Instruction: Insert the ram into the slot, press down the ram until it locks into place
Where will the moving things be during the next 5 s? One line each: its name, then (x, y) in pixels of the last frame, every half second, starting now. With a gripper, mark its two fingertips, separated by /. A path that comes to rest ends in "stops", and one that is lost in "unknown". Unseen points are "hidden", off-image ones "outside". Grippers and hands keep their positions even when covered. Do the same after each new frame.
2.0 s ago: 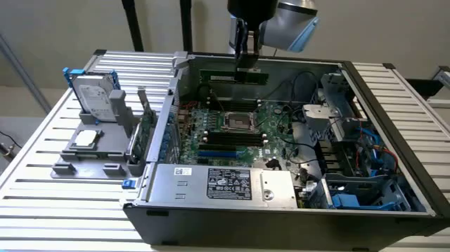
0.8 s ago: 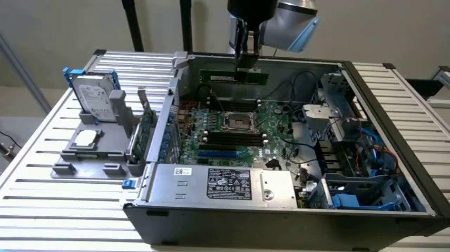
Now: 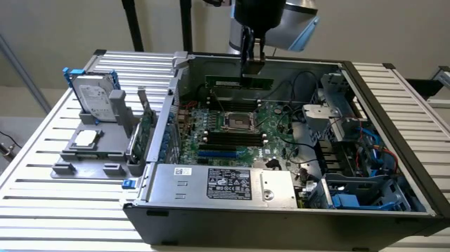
green RAM stick: (239, 83) (241, 87) (242, 92) (242, 97) (241, 101) (240, 106) (240, 110) (240, 113) (240, 116) (240, 119) (240, 123)
gripper: (246, 78)/(246, 79) (249, 83)/(249, 84) (249, 87)/(249, 88) (248, 92)/(248, 93) (248, 96)/(248, 97) (247, 100)/(247, 101) (246, 104)/(247, 105) (246, 107)/(246, 109) (246, 111)/(246, 112) (246, 114)/(246, 115) (245, 117)/(245, 118)

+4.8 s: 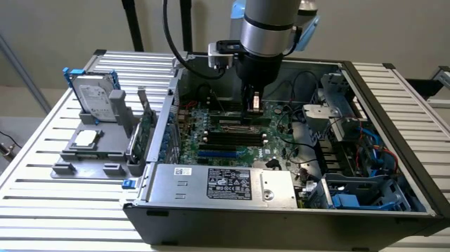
green RAM stick: (240, 121) (240, 125) (239, 128) (239, 131) (238, 132) (238, 134) (237, 135) stops
gripper: (245, 115)/(245, 117) (245, 118)/(245, 119) (244, 121)/(244, 122) (244, 124)/(244, 125) (243, 127)/(243, 128) (242, 129)/(242, 130) stops

